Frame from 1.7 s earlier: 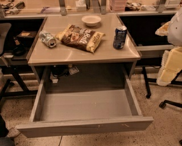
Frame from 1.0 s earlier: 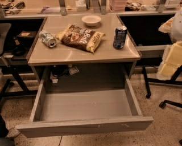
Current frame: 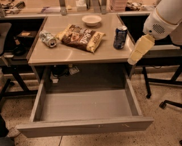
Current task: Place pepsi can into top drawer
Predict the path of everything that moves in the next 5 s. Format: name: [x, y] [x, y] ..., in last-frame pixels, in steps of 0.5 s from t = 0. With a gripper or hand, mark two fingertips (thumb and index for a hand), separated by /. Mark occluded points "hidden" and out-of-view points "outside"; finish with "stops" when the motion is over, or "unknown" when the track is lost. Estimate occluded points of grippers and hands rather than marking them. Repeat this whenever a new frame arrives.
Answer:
robot gripper with yellow fingers: [131, 62]/[144, 31] [129, 62]/[146, 32] [122, 57]/[140, 31] [116, 52]/[134, 30] [117, 52]/[135, 31] [111, 49]/[130, 29] [106, 45]/[125, 27] [102, 41]/[121, 25] [103, 40]/[122, 24] [105, 39]/[124, 24] [106, 39]/[124, 25]
human hand: outside outside outside outside outside outside outside [1, 91]/[0, 90] [3, 92]/[0, 91] [6, 92]/[0, 91] [9, 93]/[1, 89]

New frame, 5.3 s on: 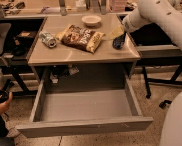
blue Pepsi can: [119, 38] [119, 38] [119, 38] [119, 37] [119, 39] [125, 42] [131, 46] [133, 52] [135, 58] [135, 72] [132, 76]
robot gripper with yellow fingers: [107, 38]/[125, 25] [108, 40]/[124, 28] [110, 39]/[123, 30] [111, 38]/[121, 31] [112, 39]/[122, 33] [118, 42]/[128, 35] [123, 46]/[134, 39] [125, 52]/[136, 44] [127, 58]/[138, 50] [126, 72]/[138, 63] [123, 75]/[136, 67]
human hand: [11, 93]/[1, 88] [6, 96]/[1, 88] outside outside outside outside outside outside outside outside outside

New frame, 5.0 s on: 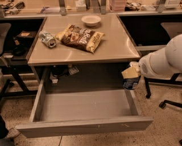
blue Pepsi can: [132, 76] [120, 87] [110, 96] [109, 97] [104, 99] [101, 97] [101, 95] stops
robot gripper with yellow fingers: [123, 75]/[136, 67] [112, 86]/[124, 79] [103, 94]/[115, 88] [102, 95]/[113, 89] [97, 97]/[109, 91] [95, 95]/[106, 90] [94, 93]/[106, 88] stops

